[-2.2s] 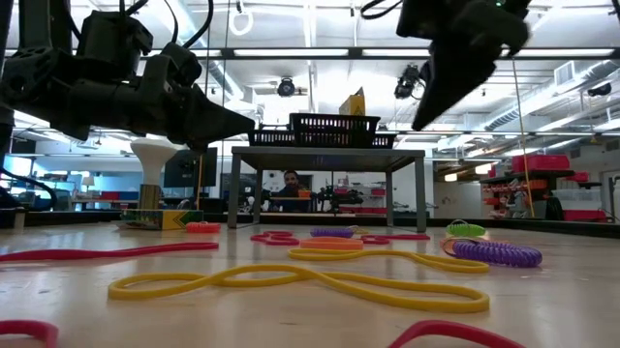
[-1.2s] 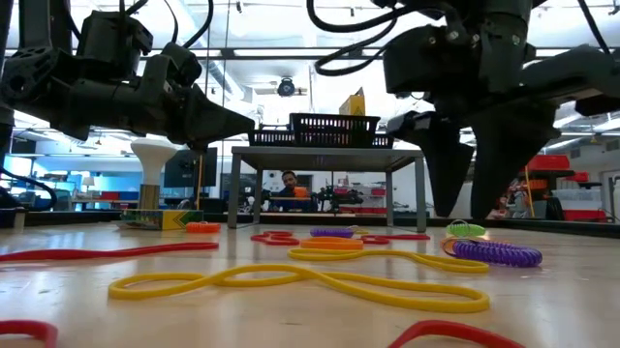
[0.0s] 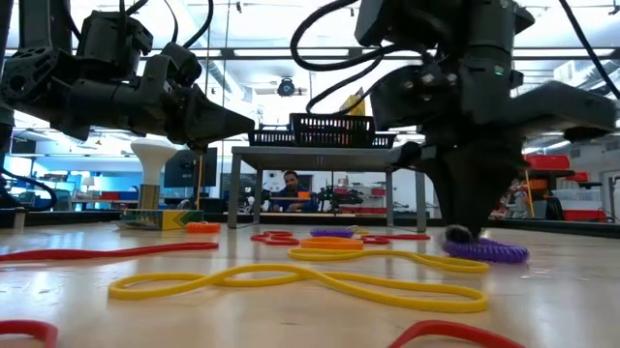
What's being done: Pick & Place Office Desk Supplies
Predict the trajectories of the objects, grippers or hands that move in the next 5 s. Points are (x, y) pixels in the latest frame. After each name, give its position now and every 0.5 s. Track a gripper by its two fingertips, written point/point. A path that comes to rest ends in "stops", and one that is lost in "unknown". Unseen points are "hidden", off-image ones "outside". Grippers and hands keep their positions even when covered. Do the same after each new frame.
purple spiral wrist coil: (485, 250) (407, 233) (416, 238) (419, 241) (421, 241) (400, 217) (398, 128) (364, 59) hidden hidden hidden
robot's right gripper: (458, 245)/(456, 245) (405, 228)/(406, 228) (427, 231)/(420, 227) (433, 237)/(411, 229) (440, 253)/(425, 248) (402, 219)/(400, 219) (408, 121)/(408, 121) (357, 29)/(357, 30) (356, 78)/(356, 78) (352, 128)/(352, 128) (348, 133)/(350, 134)

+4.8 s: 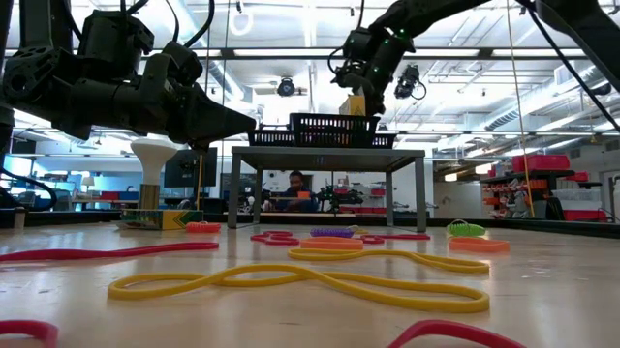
robot's left gripper: (255, 124)/(255, 124) (255, 124)/(255, 124) (255, 124)/(255, 124) (255, 124)/(255, 124) (256, 124)/(255, 124) (256, 124)/(255, 124) (263, 113)/(263, 112) (292, 140)/(291, 139) (165, 195)/(159, 187) (95, 223)/(77, 217) (55, 259)/(36, 264)
robot's right gripper: (348, 133)/(349, 133) (348, 133)/(351, 135) (363, 80)/(363, 80) (371, 92)/(371, 92) (389, 84)/(389, 84) (399, 74)/(399, 75) (398, 100)/(398, 100) (403, 133)/(402, 133) (401, 125)/(401, 125) (398, 117)/(398, 117) (397, 114)/(397, 114)

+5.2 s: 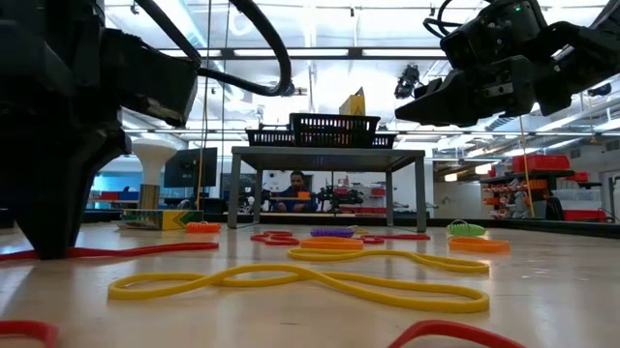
red rubber band: (105, 251) (161, 194) (216, 137) (272, 80) (276, 126) hidden hidden hidden (266, 119) (262, 126) hidden
robot's left gripper: (44, 260)/(40, 261) (171, 131)/(171, 131) (230, 56)/(230, 56) (273, 70)/(273, 70) (289, 115)/(289, 115) (285, 128)/(285, 128) (286, 124)/(286, 128) (286, 98)/(287, 101) (277, 100)/(278, 101) (267, 115)/(270, 113) (259, 125)/(267, 124)

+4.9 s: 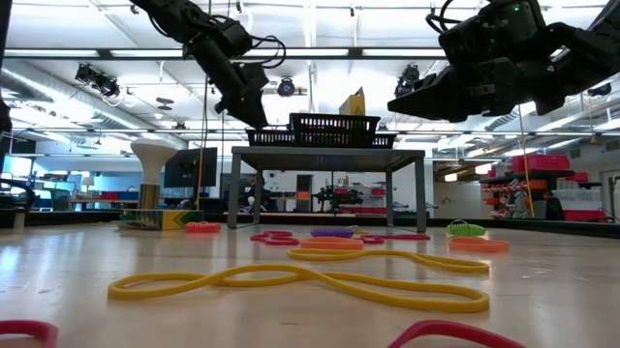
purple spiral wrist coil: (332, 233) (332, 233) (332, 233) (332, 233) (332, 233) (332, 233) (332, 233) (332, 233) (332, 233) (332, 233) (364, 233)
robot's left gripper: (260, 127)/(267, 124) (275, 114)/(283, 104) (262, 121)/(270, 113) (271, 110)/(280, 100) (283, 97)/(283, 97) (268, 104)/(268, 104) (265, 112)/(264, 112) (284, 138)/(284, 137) (288, 141)/(288, 140) stops
robot's right gripper: (389, 106)/(388, 106) (389, 106)/(388, 106) (389, 106)/(388, 106) (389, 106)/(388, 106) (388, 104)/(388, 104) (383, 78)/(382, 78) (389, 119)/(389, 119) (445, 165)/(444, 167) (524, 213)/(491, 213) (372, 208)/(364, 202) (356, 236)/(351, 231)

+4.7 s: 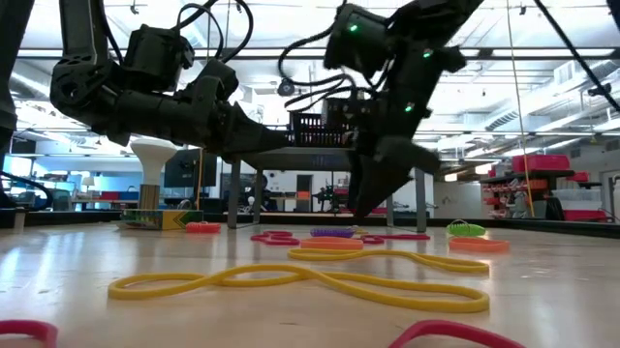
purple spiral wrist coil: (332, 233) (385, 233) (438, 232) (490, 232) (489, 234) (489, 235) (450, 172) (400, 88) hidden hidden hidden
robot's right gripper: (356, 220)/(348, 212) (356, 224)/(356, 223) (464, 208)/(464, 208) (518, 221)/(520, 221) (488, 210)/(499, 212) (491, 243)/(494, 242) (448, 155)/(448, 155) (403, 89)/(403, 89) (371, 127)/(371, 127) (361, 138)/(364, 139) (374, 108)/(374, 108)

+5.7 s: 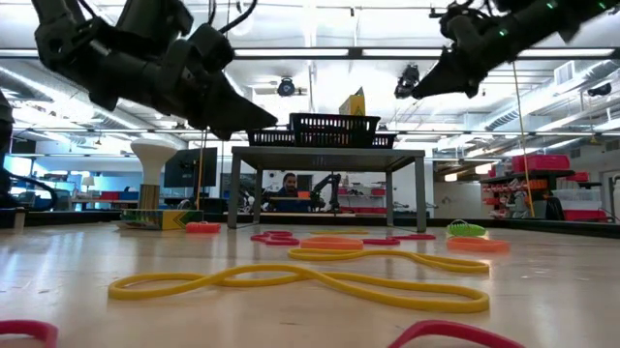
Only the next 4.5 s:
red rubber band: (398, 239) (398, 239) (398, 239) (398, 239) (398, 239) (398, 239) (398, 239) (398, 239) (392, 225) (379, 154)
robot's left gripper: (276, 122)/(276, 122) (256, 122)/(254, 120) (222, 105)/(213, 93) (227, 97)/(217, 76) (214, 92)/(200, 69) (220, 92)/(204, 75) (215, 140)/(213, 139) (228, 169)/(227, 169) (252, 170)/(252, 170) (292, 138)/(296, 131)
robot's right gripper: (411, 94)/(411, 94) (409, 106)/(409, 106) (399, 104)/(399, 104) (411, 95)/(411, 95) (419, 152)/(418, 152) (414, 182)/(407, 181) (402, 224)/(394, 218) (402, 246)/(395, 242) (392, 206)/(391, 206) (366, 127)/(366, 127)

